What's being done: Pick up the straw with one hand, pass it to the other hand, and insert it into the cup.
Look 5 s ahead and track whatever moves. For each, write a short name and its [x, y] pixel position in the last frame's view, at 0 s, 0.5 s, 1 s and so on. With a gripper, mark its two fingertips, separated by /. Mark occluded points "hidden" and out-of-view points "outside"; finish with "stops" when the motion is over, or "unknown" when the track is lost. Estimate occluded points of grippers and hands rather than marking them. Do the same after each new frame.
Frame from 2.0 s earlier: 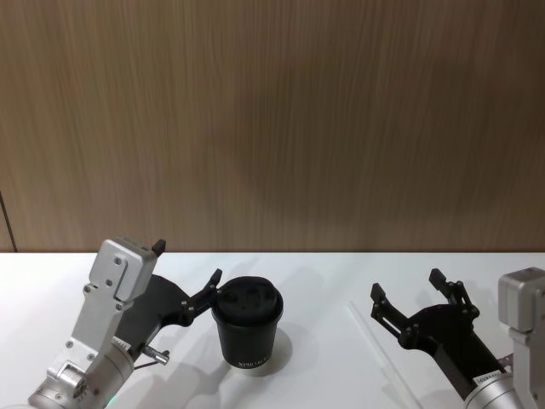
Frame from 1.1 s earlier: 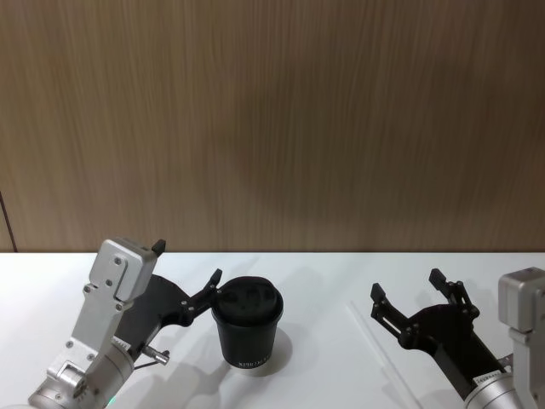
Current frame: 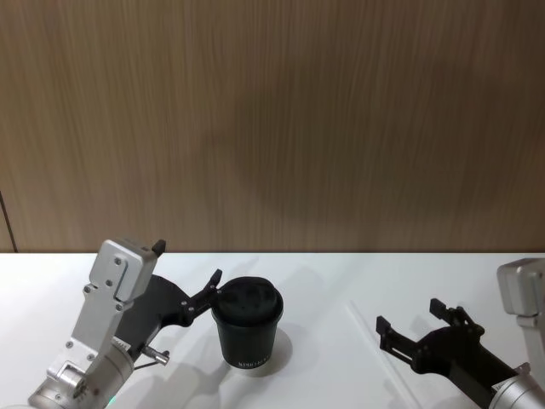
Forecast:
right gripper: [380, 319]/[433, 301] [387, 353]/[438, 333] [390, 376]/[440, 355] [385, 385]/[435, 362] [383, 390]/[432, 367] [383, 391]/[432, 369] [384, 392]/[432, 370] [389, 392]/[430, 374] [398, 391]/[425, 379] [406, 390]/[421, 383] [414, 391]/[420, 389]

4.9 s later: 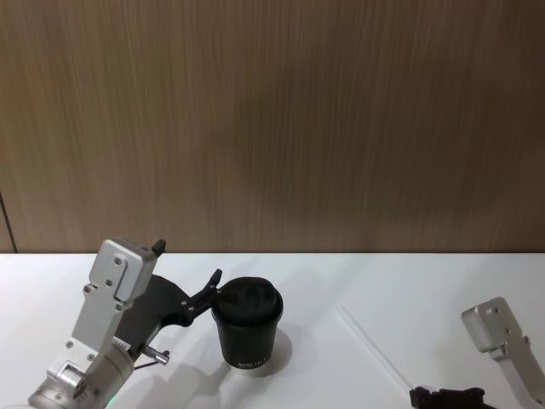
white plastic straw: [381, 358] [385, 359] [395, 310] [367, 269] [339, 228] [307, 196] [267, 199] [251, 194] [248, 192] stops
left gripper: [163, 242]/[219, 271] [163, 242]/[219, 271] [163, 242]/[219, 271] [163, 242]/[219, 271] [163, 242]/[219, 271] [163, 242]/[219, 271] [163, 242]/[219, 271] [163, 242]/[219, 271] [167, 239]/[222, 267] [162, 233]/[213, 260] [153, 226]/[195, 252]
right gripper: [413, 391]/[419, 389] [418, 391]/[424, 389] [423, 344]/[429, 342] [397, 316]/[403, 311] [371, 287]/[376, 280] [341, 267]/[347, 257] [307, 272]/[312, 264] [291, 270]/[297, 262] [288, 269]/[293, 261] stops

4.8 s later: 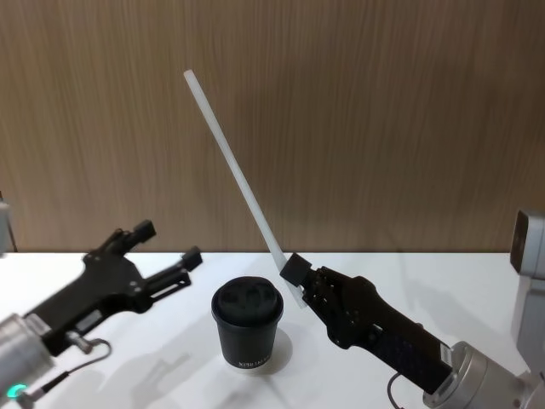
left gripper: [151, 227]/[198, 254] [157, 226]/[192, 250] [163, 225]/[186, 247] [175, 220]/[188, 238] [197, 209]/[204, 222] [215, 196]/[218, 205] [234, 186]/[234, 193] [247, 175]/[244, 182] [253, 165]/[250, 172] [255, 159]/[253, 166] [251, 159]/[250, 164]

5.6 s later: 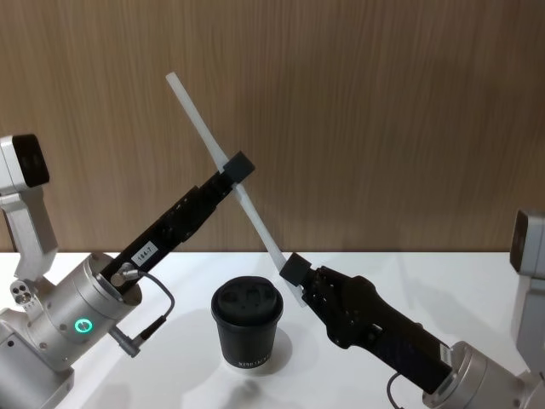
white plastic straw: [238, 190] [234, 186] [237, 188] [242, 196] [242, 203] [240, 207] [237, 208] [236, 210] [235, 213] [234, 216] [236, 218]
left gripper: [247, 159]/[247, 163] [243, 156]/[243, 160] [245, 162]/[247, 167] [254, 177]/[257, 183] [255, 187]/[258, 192] [251, 191]/[255, 195] [248, 192]/[252, 196] [246, 194]/[250, 198] [244, 196]/[249, 201] [243, 199]/[248, 203] [245, 201]/[250, 205]
right gripper: [286, 267]/[291, 259] [276, 269]/[290, 253] [271, 273]/[292, 249] stops

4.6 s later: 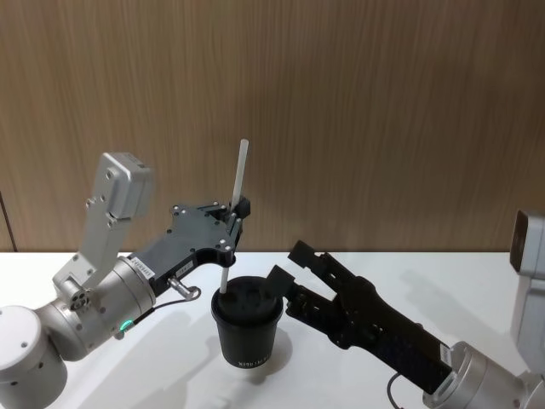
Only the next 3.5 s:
white plastic straw: [233, 216] [236, 218] [239, 220] [241, 223] [234, 263] [231, 277] [229, 282] [227, 287]
left gripper: [243, 199]/[248, 204] [246, 201]/[251, 206] [248, 203]/[253, 207] [250, 204]/[255, 209] [246, 205]/[261, 216] [230, 195]/[258, 216] [211, 183]/[252, 213] [192, 170]/[246, 210]
right gripper: [270, 275]/[294, 249] [270, 275]/[294, 249] [270, 275]/[294, 249] [270, 275]/[294, 249] [270, 275]/[294, 249] [272, 278]/[298, 251] [275, 281]/[303, 253] [278, 284]/[308, 255]

